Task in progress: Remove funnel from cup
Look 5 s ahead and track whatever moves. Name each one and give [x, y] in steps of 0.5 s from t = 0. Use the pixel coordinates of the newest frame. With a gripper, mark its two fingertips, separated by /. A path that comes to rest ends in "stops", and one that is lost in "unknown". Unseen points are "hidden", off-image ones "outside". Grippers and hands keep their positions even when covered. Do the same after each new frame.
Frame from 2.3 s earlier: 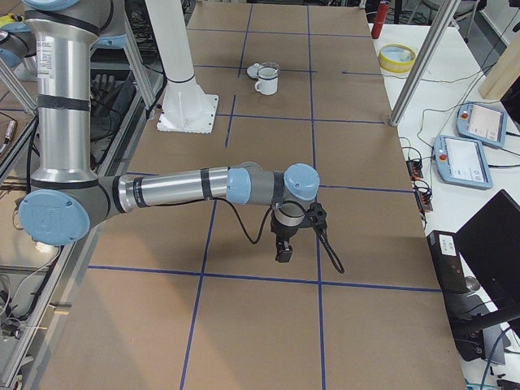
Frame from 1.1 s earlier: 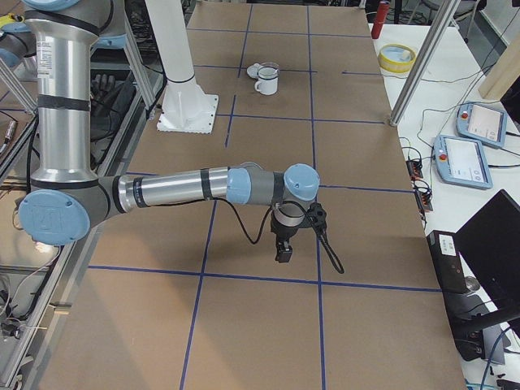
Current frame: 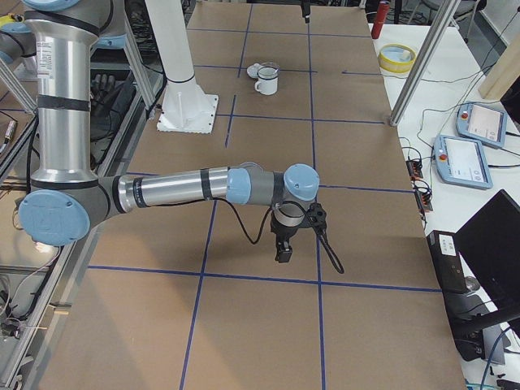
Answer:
clear glass funnel: [269, 70] [269, 70] [269, 70] [269, 70] [269, 69] [269, 66] [293, 62] [320, 57] [334, 66] [336, 82] [336, 83]
robot's left gripper: [299, 28]/[302, 34] [283, 56]/[288, 64] [268, 70]/[273, 79] [266, 76]/[269, 82] [267, 79]/[268, 81] [269, 75]/[269, 75] [290, 49]/[290, 49] [324, 45]/[325, 45] [343, 65]/[343, 65] [338, 79]/[339, 79] [336, 75]/[343, 73]

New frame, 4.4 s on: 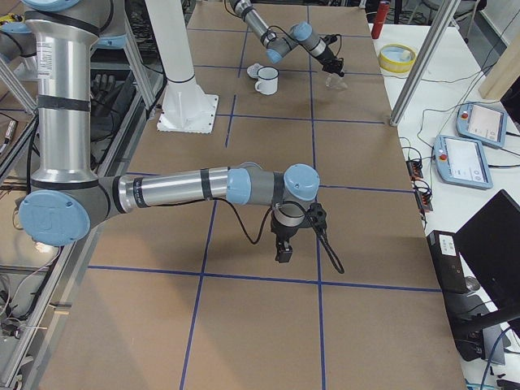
robot's left gripper: [338, 79]/[339, 78] [337, 76]/[342, 75] [323, 58]/[333, 58] [304, 35]/[309, 41] [284, 35]/[283, 43] [266, 51]/[265, 60] [258, 57]/[257, 65] [253, 62]/[252, 69] [253, 65]/[252, 71] stops

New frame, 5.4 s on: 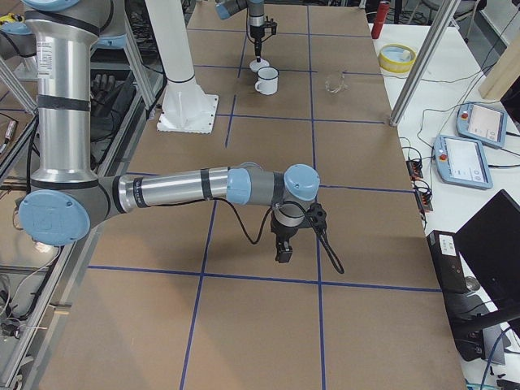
white lid with knob: [259, 65] [261, 54] [263, 48] [267, 56] [272, 64] [272, 66] [271, 67] [268, 68] stops
robot's left gripper: [256, 62]/[255, 65] [254, 40]/[253, 43] [262, 47]/[261, 50] [269, 60]/[269, 64] [270, 62]/[270, 65] [269, 63]/[269, 67] [267, 64]/[267, 67] [264, 66]/[264, 69] stops

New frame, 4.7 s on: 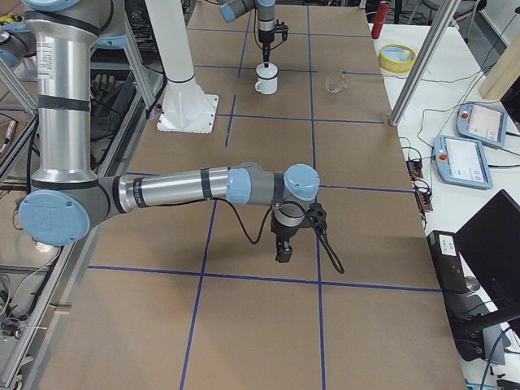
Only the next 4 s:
robot's left gripper: [264, 67]/[263, 70] [264, 67]/[264, 71] [264, 68]/[264, 72] [266, 62]/[265, 71] [284, 38]/[282, 47] [293, 4]/[291, 11] outside/[283, 2] outside outside

